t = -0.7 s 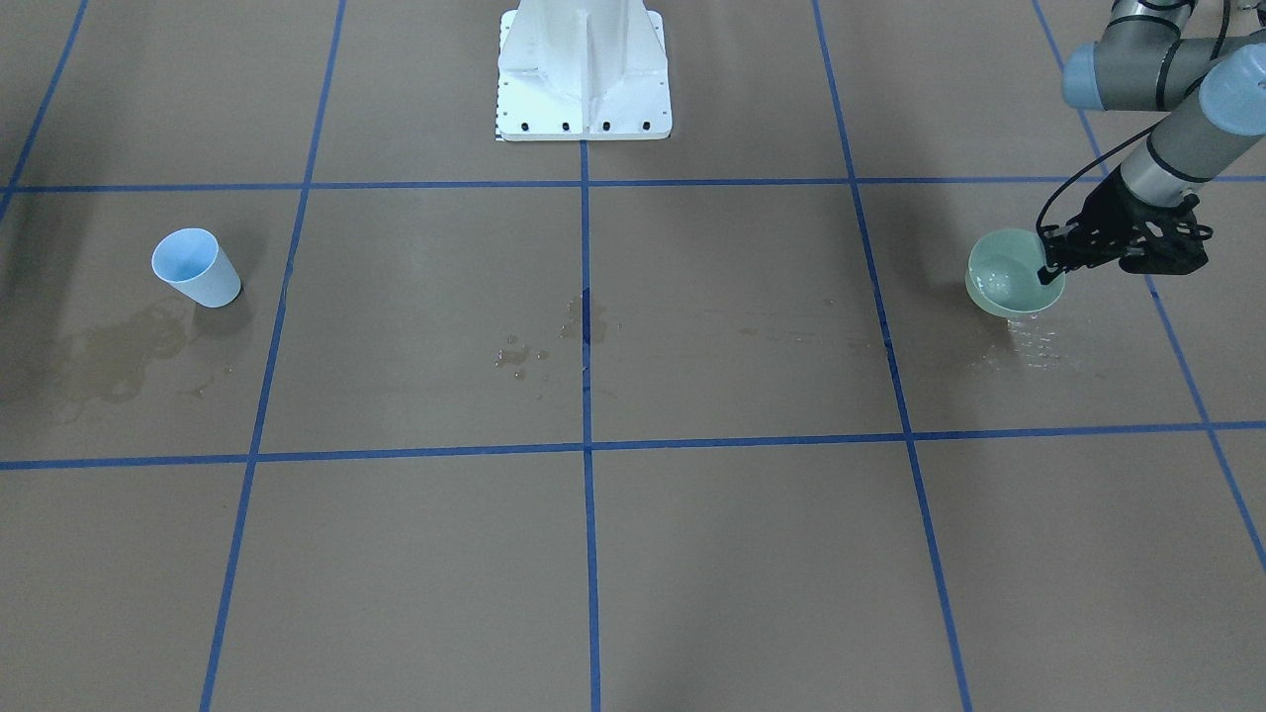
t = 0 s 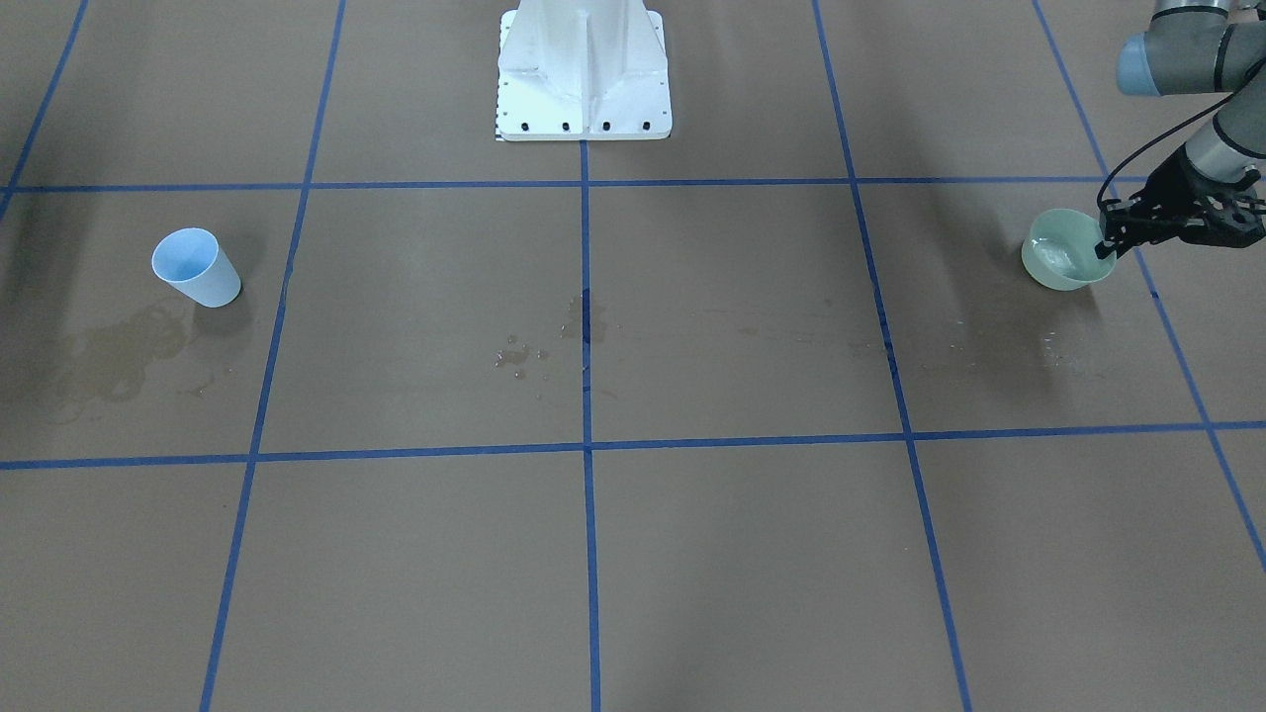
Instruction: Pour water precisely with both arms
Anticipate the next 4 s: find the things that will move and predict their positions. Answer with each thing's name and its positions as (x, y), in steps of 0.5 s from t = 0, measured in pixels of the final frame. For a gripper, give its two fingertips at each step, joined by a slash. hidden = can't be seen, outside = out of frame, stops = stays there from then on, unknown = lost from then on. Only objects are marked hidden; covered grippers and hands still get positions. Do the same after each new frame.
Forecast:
robot's left gripper: (1112, 257)/(1107, 256) (1159, 262)/(1105, 255) (1174, 280)/(1114, 272) outside/(1228, 293) outside outside outside outside outside

